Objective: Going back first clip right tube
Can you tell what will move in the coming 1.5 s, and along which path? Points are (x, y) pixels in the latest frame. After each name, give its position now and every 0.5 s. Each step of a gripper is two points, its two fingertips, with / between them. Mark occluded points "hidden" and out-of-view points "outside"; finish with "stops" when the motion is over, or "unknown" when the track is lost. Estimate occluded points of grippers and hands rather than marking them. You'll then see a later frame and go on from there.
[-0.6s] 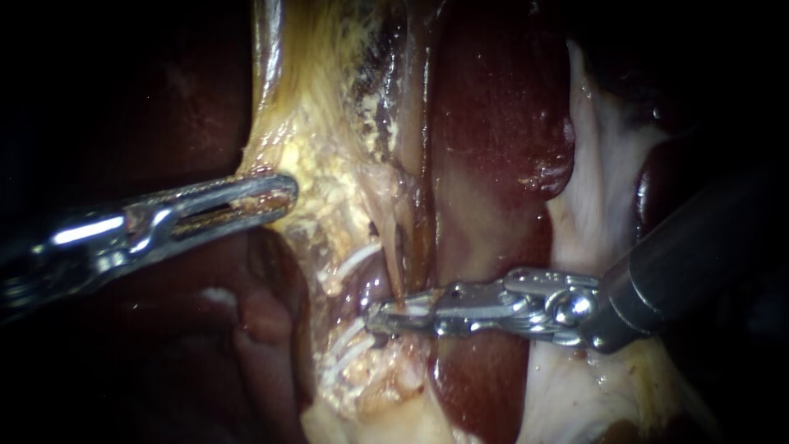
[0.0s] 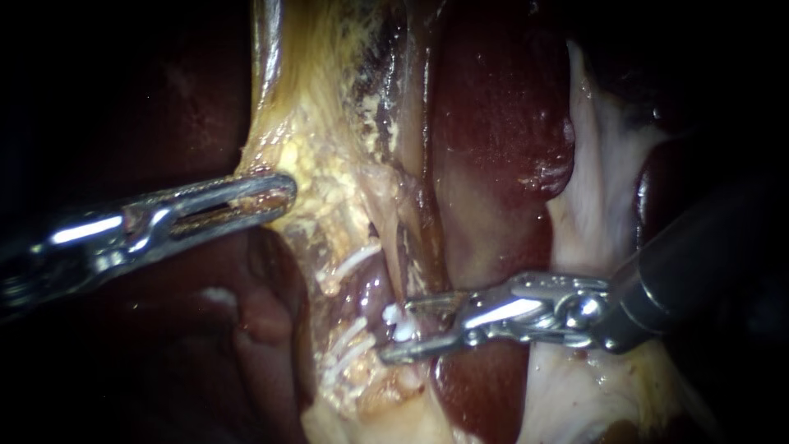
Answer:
right gripper: (406, 305)/(380, 355) (434, 278)/(430, 347) (471, 242)/(471, 319) (488, 216)/(488, 300)

